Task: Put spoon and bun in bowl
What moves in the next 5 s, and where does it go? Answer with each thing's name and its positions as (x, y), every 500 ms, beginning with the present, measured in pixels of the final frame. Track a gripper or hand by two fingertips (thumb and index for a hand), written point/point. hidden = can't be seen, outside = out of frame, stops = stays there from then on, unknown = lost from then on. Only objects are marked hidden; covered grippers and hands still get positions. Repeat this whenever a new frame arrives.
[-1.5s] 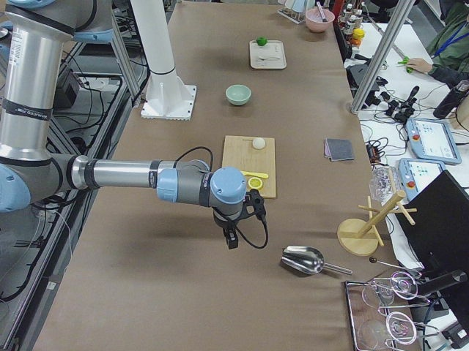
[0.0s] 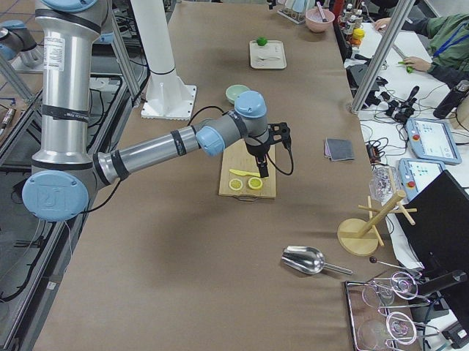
human hand on the left: (379, 29)/(374, 27) (377, 27)/(372, 25) (376, 24)/(370, 23) (375, 22)/(369, 20) stops
robot's left gripper: (274, 5)/(271, 8) (275, 19)/(273, 24) (272, 33)/(271, 39) (270, 43)/(270, 50) (275, 50)/(275, 57) (275, 52)/(276, 57) stops
robot's right gripper: (260, 156)/(264, 176) (264, 137)/(265, 155) (260, 129)/(259, 145) stops

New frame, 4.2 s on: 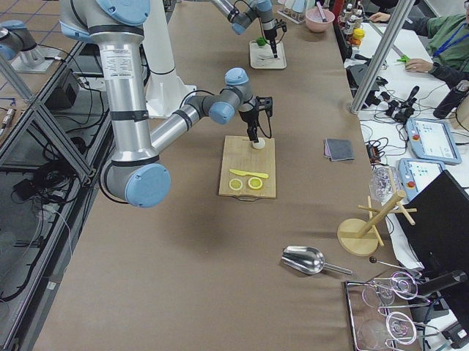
white spoon: (267, 59) (267, 58) (267, 58) (267, 54) (260, 60) (250, 73) (245, 82) (245, 86) (244, 90) hidden hidden
green-handled reacher stick: (390, 42) (390, 42) (389, 41) (389, 40) (390, 39) (394, 32) (401, 24) (410, 19) (419, 14) (423, 14) (424, 16)
human hand on the right: (408, 59)/(405, 64) (408, 59)/(405, 64) (409, 59)/(405, 63) (408, 59)/(404, 64) (410, 57)/(405, 62) (414, 54)/(409, 58) (416, 50)/(412, 54) (417, 46)/(412, 50) (418, 42)/(413, 45) (419, 43)/(414, 46) (420, 45)/(415, 48)
robot's left gripper: (275, 54)/(276, 57) (275, 54)/(276, 57) (275, 55)/(275, 57) (276, 53)/(276, 54) (271, 54)/(271, 55) (256, 75)/(256, 76) (250, 80)/(251, 82) (247, 83)/(247, 84) (245, 81)/(246, 85) (258, 62)/(257, 69) (270, 33)/(267, 41)

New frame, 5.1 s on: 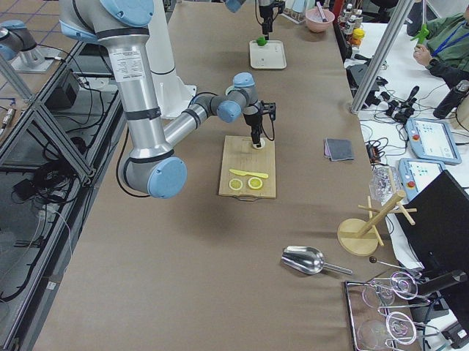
white bun: (259, 143) (259, 143) (258, 143) (258, 142) (255, 118) (248, 102) (241, 93) (237, 97) stops
green-handled reacher stick: (424, 16) (426, 11) (429, 6) (431, 1) hidden hidden hidden hidden hidden hidden hidden
human hand on the right: (420, 45)/(415, 48) (424, 42)/(418, 45) (433, 26)/(427, 28) (442, 9)/(436, 11) outside outside outside outside outside outside outside
robot's left gripper: (270, 32)/(267, 39) (271, 29)/(267, 37) (271, 29)/(267, 37) (271, 30)/(267, 37) (271, 30)/(267, 38) (271, 30)/(267, 38) (271, 31)/(268, 38) (270, 31)/(267, 39) (268, 25)/(265, 32) (268, 9)/(264, 16) outside/(262, 2)
robot's right gripper: (260, 134)/(259, 146) (261, 137)/(261, 147) (259, 139)/(259, 147) (259, 140)/(258, 142) (257, 119)/(256, 121) (246, 93)/(245, 94) (241, 90)/(240, 91) (244, 80)/(239, 88) (254, 88)/(255, 99) (263, 118)/(268, 132) (257, 161)/(264, 180)

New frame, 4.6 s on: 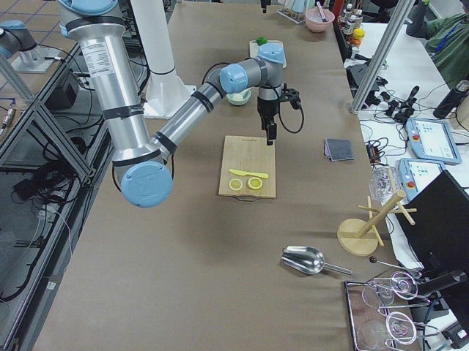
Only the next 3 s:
robot's left gripper: (268, 4)/(264, 11) outside/(260, 1) outside stops
robot's right gripper: (264, 131)/(269, 146) (253, 172)/(260, 192) (238, 196)/(239, 220) (232, 208)/(232, 232) (234, 221)/(234, 247) (232, 224)/(232, 249) (231, 224)/(231, 249)

